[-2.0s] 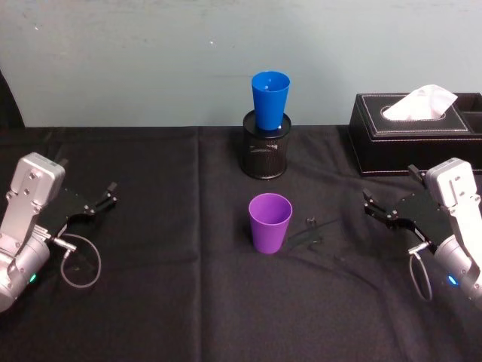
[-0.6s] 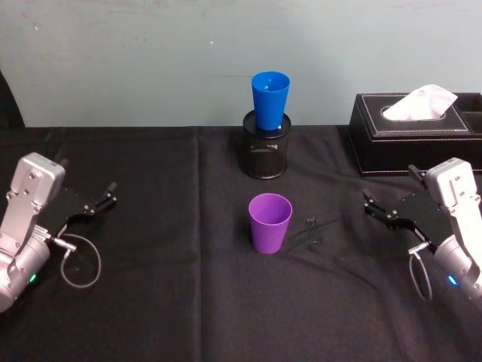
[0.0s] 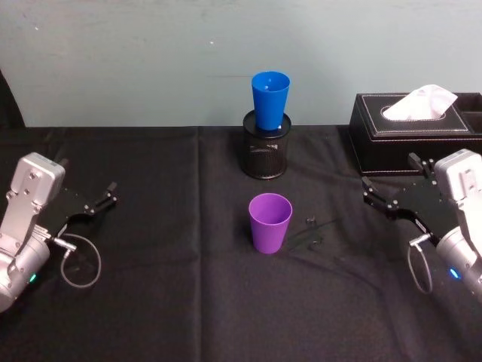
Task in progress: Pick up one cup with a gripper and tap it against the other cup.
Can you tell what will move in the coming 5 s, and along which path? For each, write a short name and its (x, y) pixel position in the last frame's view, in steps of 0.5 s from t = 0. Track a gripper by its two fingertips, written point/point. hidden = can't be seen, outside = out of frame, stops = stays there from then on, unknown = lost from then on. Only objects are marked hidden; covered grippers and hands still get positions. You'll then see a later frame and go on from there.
purple plastic cup: (270, 222) (270, 222) (270, 222) (270, 222) (270, 222) (270, 222) (270, 221) (271, 216) (271, 189) (270, 166) (270, 156)
robot's right gripper: (366, 179)/(410, 156) (327, 217)/(365, 189) (288, 254)/(317, 220) (271, 240)/(300, 209) (258, 228)/(286, 199) (249, 224)/(277, 196) (250, 222)/(275, 197) (253, 219)/(274, 197) (252, 190)/(273, 167) (252, 159)/(274, 136) (250, 152)/(272, 129)

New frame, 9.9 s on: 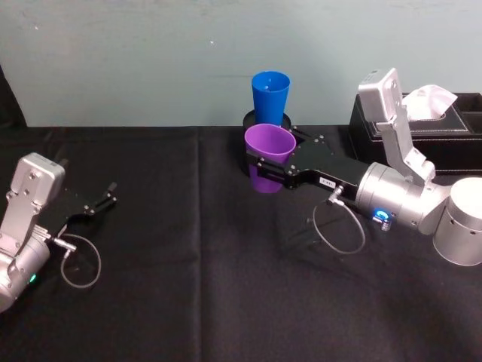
purple plastic cup: (269, 157) (270, 155) (274, 138) (275, 126) (277, 117) stops
robot's right gripper: (250, 154)/(272, 132) (251, 151)/(274, 130) (256, 133)/(278, 116) (256, 116)/(279, 101) (259, 106)/(283, 93) stops

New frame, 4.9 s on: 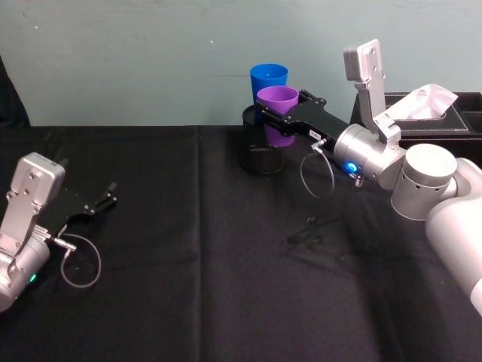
purple plastic cup: (278, 115) (278, 115) (278, 115) (279, 114) (285, 141) (290, 191) (289, 211) (288, 222) (290, 222) stops
robot's right gripper: (259, 104)/(284, 92) (259, 104)/(284, 92) (259, 104)/(284, 92) (260, 103)/(284, 89) (264, 126)/(289, 110) (270, 188)/(293, 169) (271, 211)/(293, 191) (269, 216)/(291, 196) (269, 216)/(293, 195) (267, 220)/(297, 193) (271, 206)/(304, 178)

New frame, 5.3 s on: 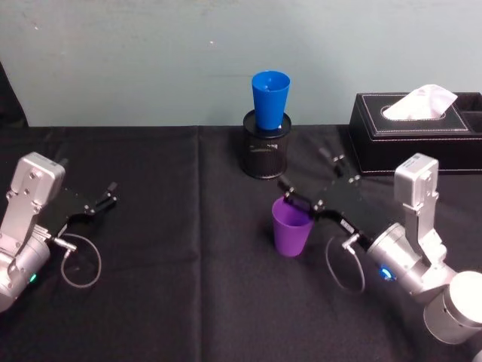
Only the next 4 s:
robot's right gripper: (282, 178)/(321, 152) (298, 160)/(342, 139) (296, 163)/(339, 141) (295, 163)/(338, 141) (300, 153)/(345, 132) (377, 132)/(428, 121) (380, 134)/(432, 123) stops

